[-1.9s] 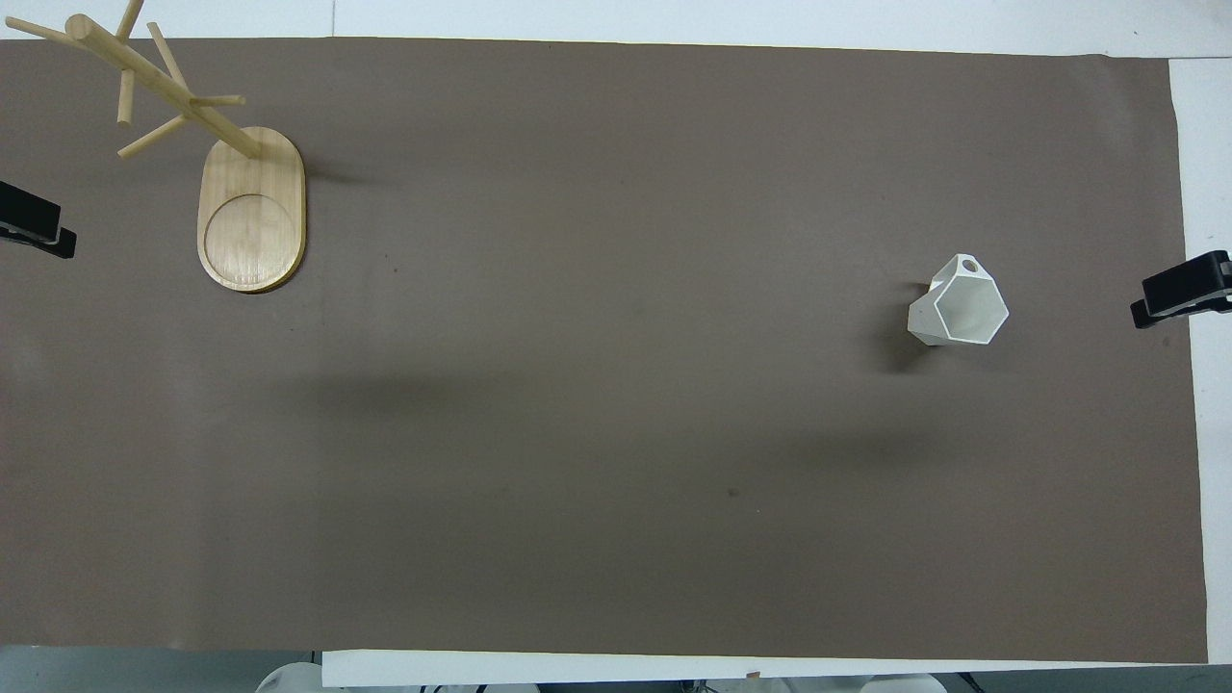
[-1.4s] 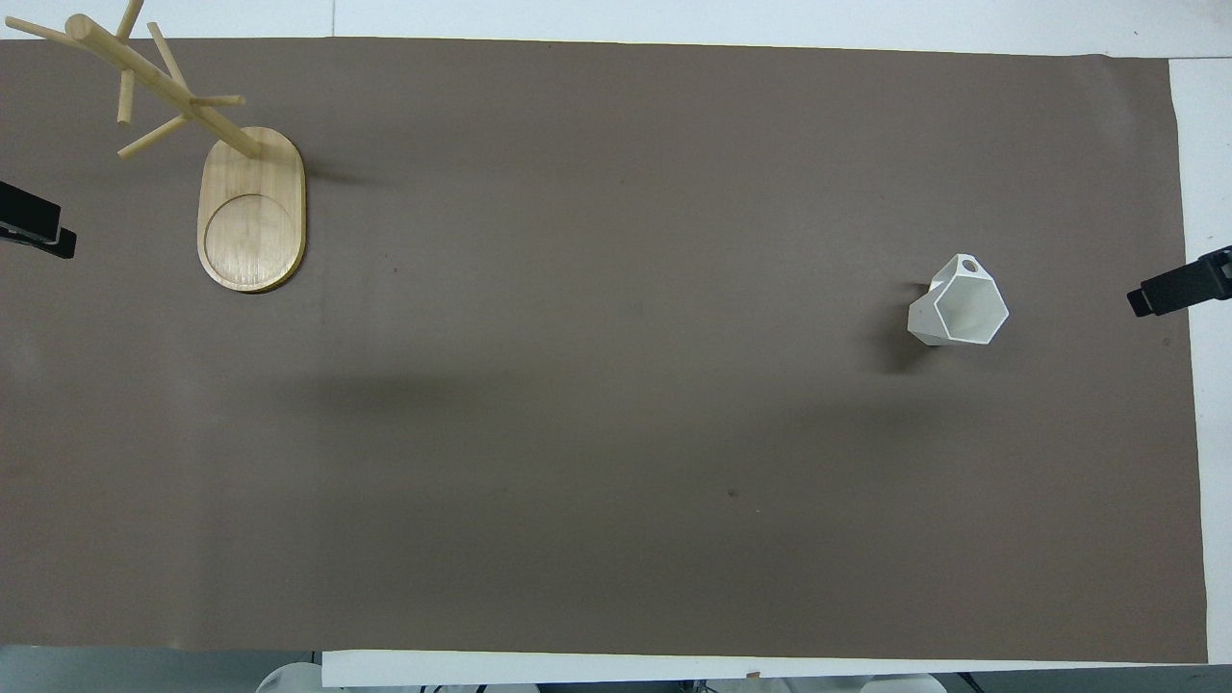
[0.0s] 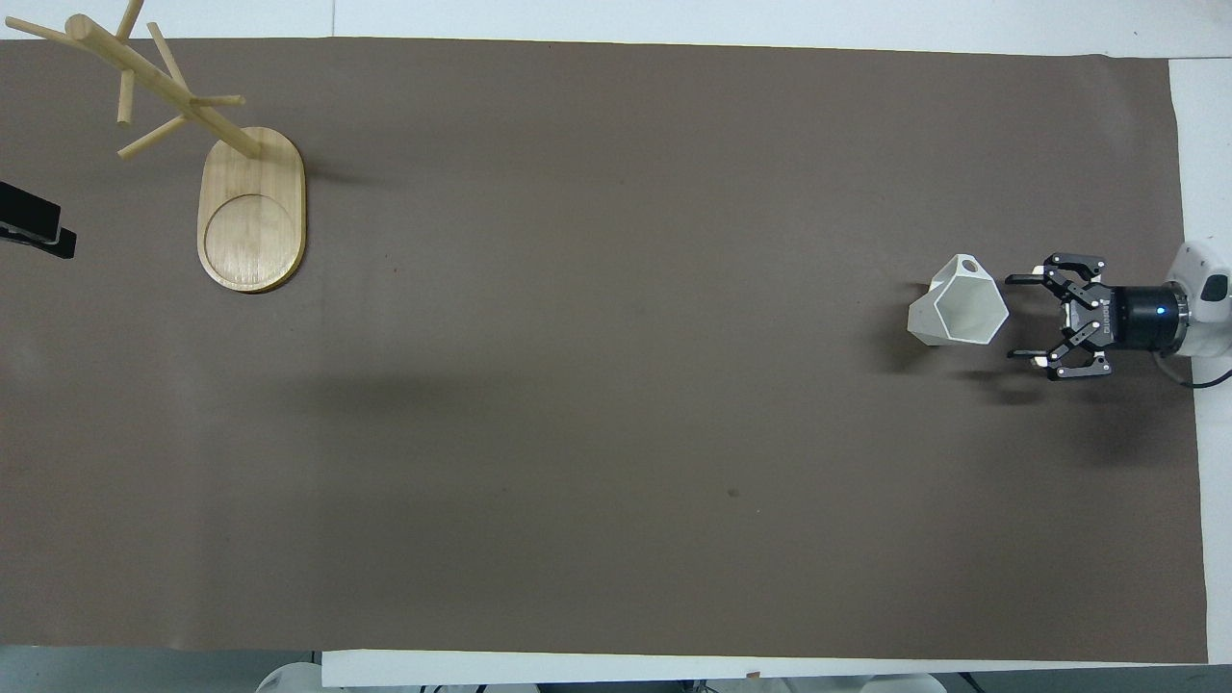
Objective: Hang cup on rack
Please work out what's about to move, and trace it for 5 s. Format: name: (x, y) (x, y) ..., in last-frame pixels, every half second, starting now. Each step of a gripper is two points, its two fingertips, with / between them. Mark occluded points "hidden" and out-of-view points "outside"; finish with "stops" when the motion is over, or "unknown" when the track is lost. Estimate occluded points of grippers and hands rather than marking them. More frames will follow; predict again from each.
white hexagonal cup: (959, 304) (959, 304) (957, 306) (953, 311) (950, 312) (918, 292) (774, 231) (578, 225) (514, 252) (502, 264) (502, 264)
robot's left gripper: (58, 244)/outside (58, 244)/outside (59, 244)/outside (61, 245)/outside (61, 246)/outside (55, 243)/outside (82, 232)/outside (235, 234)/(133, 243) (391, 250)/(301, 272) (445, 251)/(360, 286) (481, 269)/(411, 304)
robot's right gripper: (1001, 281)/(1003, 349) (966, 282)/(967, 350) (947, 289)/(946, 356) (941, 292)/(939, 359) (924, 287)/(921, 354) (901, 286)/(899, 340) (717, 194)/(711, 253) (565, 212)/(551, 270) (497, 243)/(485, 305) stops

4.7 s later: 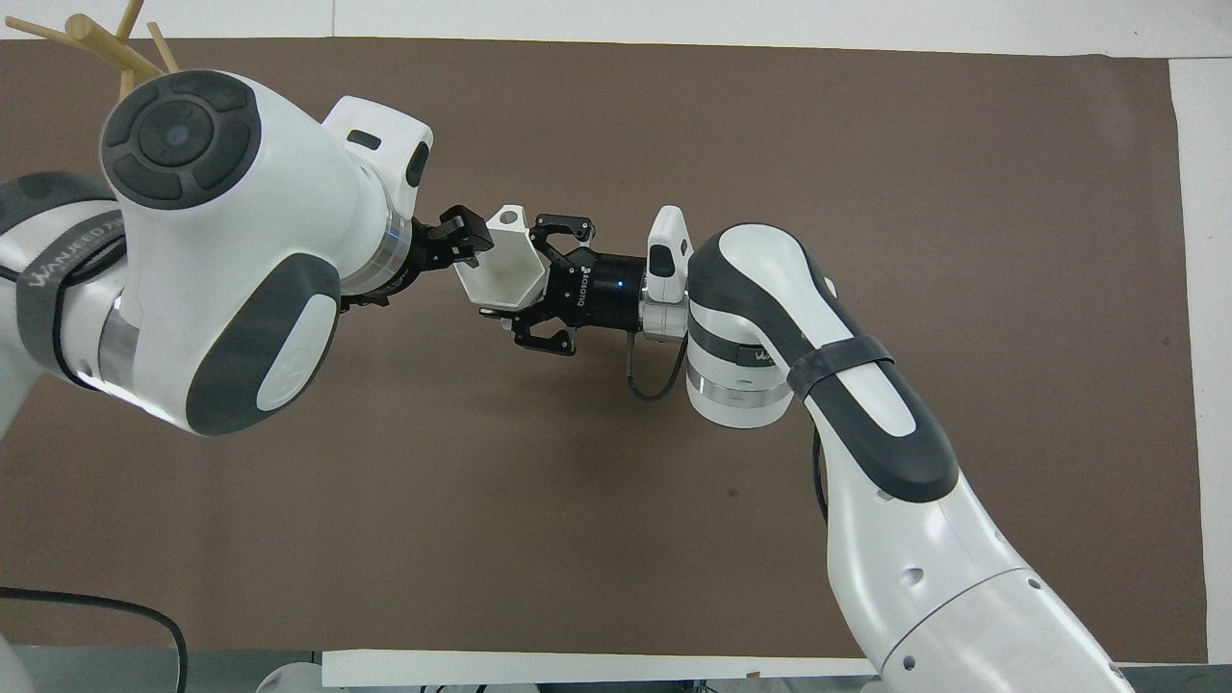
white hexagonal cup: (502, 264) (502, 264) (502, 264) (478, 211) (436, 170) (332, 155) (275, 153) (270, 133) (267, 124) (249, 126) (239, 136)
robot's left gripper: (462, 256)/(380, 292) (489, 276)/(443, 302) (476, 289)/(472, 291) (472, 261)/(469, 263) (406, 189)/(403, 192) (280, 193)/(278, 195) (245, 188)/(244, 190) (252, 175)/(250, 177) (242, 164)/(240, 166) (216, 172)/(210, 180) (183, 166)/(130, 216)
robot's right gripper: (495, 246)/(484, 308) (496, 245)/(484, 307) (496, 244)/(485, 306) (533, 215)/(517, 291) (731, 201)/(733, 279) (977, 224)/(987, 301) (1083, 260)/(1057, 336) (1229, 284)/(1150, 338) outside/(1136, 334) outside/(1145, 333) outside/(1162, 337)

